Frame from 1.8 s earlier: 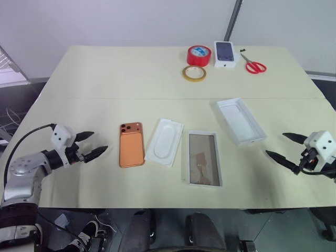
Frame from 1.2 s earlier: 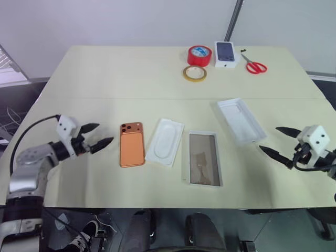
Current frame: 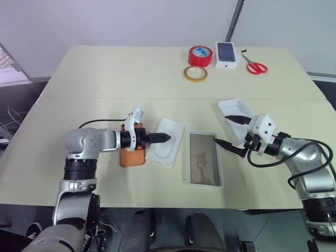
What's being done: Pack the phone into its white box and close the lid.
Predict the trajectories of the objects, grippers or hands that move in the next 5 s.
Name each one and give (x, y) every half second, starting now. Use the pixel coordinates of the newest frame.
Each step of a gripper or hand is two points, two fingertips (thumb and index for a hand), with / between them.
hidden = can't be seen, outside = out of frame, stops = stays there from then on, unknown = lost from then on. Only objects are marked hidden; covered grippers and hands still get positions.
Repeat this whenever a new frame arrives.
white moulded insert tray: (165, 142) (169, 143) (166, 136) (170, 126) (177, 119) (183, 120) (187, 124) (190, 127) (192, 130) (188, 132) (185, 133)
white box base with brown interior: (205, 159) (205, 159) (206, 159) (204, 141) (198, 127) (193, 131) (193, 131) (192, 130) (192, 131) (188, 133) (185, 134)
left gripper: (155, 139)/(171, 138) (158, 141)/(163, 139) (157, 135)/(159, 134) (160, 125)/(162, 124) (166, 119)/(169, 118) (171, 119)/(174, 119) (163, 117)/(168, 117) (155, 114)/(163, 116) (141, 115)/(149, 120) (123, 125)/(131, 127) (117, 140)/(123, 139)
right gripper: (225, 117)/(213, 139) (225, 117)/(213, 138) (209, 157)/(207, 185) (200, 159)/(199, 175) (197, 144)/(196, 154) (210, 133)/(206, 155) (201, 128)/(199, 142) (193, 123)/(191, 128) (187, 129)/(186, 131) (185, 125)/(184, 126) (165, 126)/(164, 127)

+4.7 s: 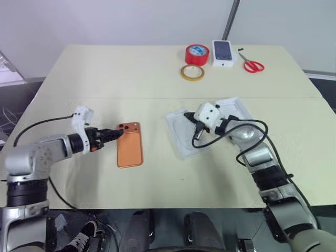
orange phone: (130, 144) (130, 144) (134, 144) (135, 142) (135, 140) (134, 139) (136, 137) (138, 138) (146, 134) (167, 117) (174, 125)
white moulded insert tray: (185, 133) (186, 133) (187, 133) (187, 133) (186, 133) (187, 133) (186, 133) (190, 132) (192, 132) (180, 130) (181, 131)
white box base with brown interior: (185, 134) (186, 134) (187, 134) (187, 134) (186, 134) (187, 134) (186, 134) (190, 133) (192, 133) (180, 131) (182, 131)
left gripper: (117, 133)/(124, 131) (117, 146)/(122, 145) (123, 146)/(129, 144) (131, 144)/(135, 142) (133, 143)/(136, 141) (131, 142)/(134, 140) (134, 140)/(137, 138) (136, 141)/(139, 140) (145, 137)/(148, 135) (165, 120)/(168, 119) (172, 129)/(175, 127)
right gripper: (184, 113)/(184, 114) (148, 137)/(147, 138) (148, 142)/(148, 144) (147, 141)/(147, 143) (147, 140)/(147, 141) (169, 139)/(169, 160) (195, 148)/(196, 161) (195, 153)/(195, 156) (193, 153)/(193, 155) (178, 150)/(177, 153) (198, 129)/(195, 146)

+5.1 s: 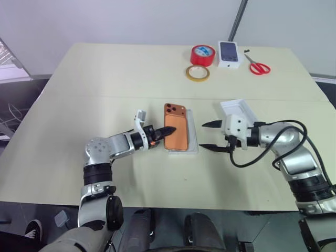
orange phone: (176, 127) (177, 128) (180, 130) (183, 131) (200, 133) (212, 136) stops
white moulded insert tray: (182, 131) (182, 131) (182, 131) (183, 131) (200, 133) (212, 136) stops
white box base with brown interior: (182, 131) (182, 131) (183, 131) (183, 131) (200, 134) (212, 136) stops
left gripper: (173, 130)/(176, 128) (167, 129)/(170, 127) (160, 127)/(162, 125) (159, 128)/(160, 127) (186, 139)/(187, 138) (197, 141)/(198, 140) (194, 137)/(196, 137) (177, 122)/(182, 129) (162, 121)/(169, 142) (158, 120)/(167, 142) (159, 119)/(168, 140)
right gripper: (202, 125)/(198, 145) (204, 123)/(202, 137) (204, 124)/(203, 131) (203, 127)/(202, 128) (216, 132)/(216, 133) (226, 134)/(226, 135) (230, 133)/(229, 136) (242, 118)/(235, 128) (246, 117)/(230, 133) (242, 124)/(232, 139) (239, 126)/(236, 138)
human hand: outside outside outside outside outside outside outside outside outside (281, 94)/(268, 93) (281, 79)/(274, 78)

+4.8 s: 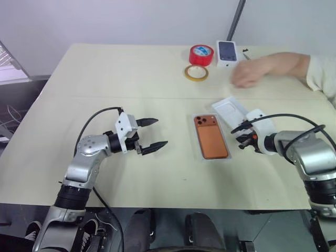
white box lid with phone picture: (239, 119) (240, 119) (240, 119) (240, 119) (239, 114) (229, 100) (202, 116) (180, 131) (194, 128) (203, 132) (212, 135)
left gripper: (159, 120)/(168, 142) (159, 118)/(169, 139) (160, 117)/(170, 138) (160, 117)/(170, 138) (161, 117)/(171, 138) (161, 117)/(170, 136) (160, 121)/(165, 129) (163, 125)/(164, 124) (187, 131)/(189, 130) (192, 130)/(194, 129) (197, 129)/(199, 128)
right gripper: (239, 126)/(236, 138) (239, 126)/(236, 138) (239, 126)/(237, 138) (239, 127)/(237, 139) (238, 124)/(235, 134) (226, 118)/(223, 120) (203, 136)/(201, 136) (184, 151)/(183, 150) (192, 144)/(191, 142) (214, 132)/(212, 132) (236, 120)/(233, 121)
human hand: (245, 86)/(236, 85) (335, 69)/(331, 67) outside outside outside outside outside outside outside outside outside

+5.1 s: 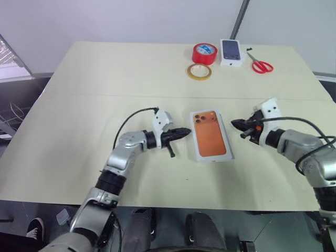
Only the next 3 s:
white box base with brown interior: (213, 138) (217, 138) (220, 139) (220, 139) (221, 139) (220, 140) (218, 140)
white box lid with phone picture: (212, 135) (216, 136) (220, 137) (220, 137) (221, 138) (220, 138) (218, 139)
left gripper: (190, 131)/(192, 130) (196, 136)/(198, 135) (202, 140)/(204, 139) (203, 138)/(205, 137) (209, 117)/(211, 115) (206, 99)/(211, 103) (187, 93)/(200, 107)
right gripper: (232, 121)/(231, 122) (233, 127)/(233, 128) (234, 132)/(234, 134) (235, 133)/(235, 135) (241, 114)/(241, 116) (234, 114)/(228, 120) (229, 114)/(215, 130)

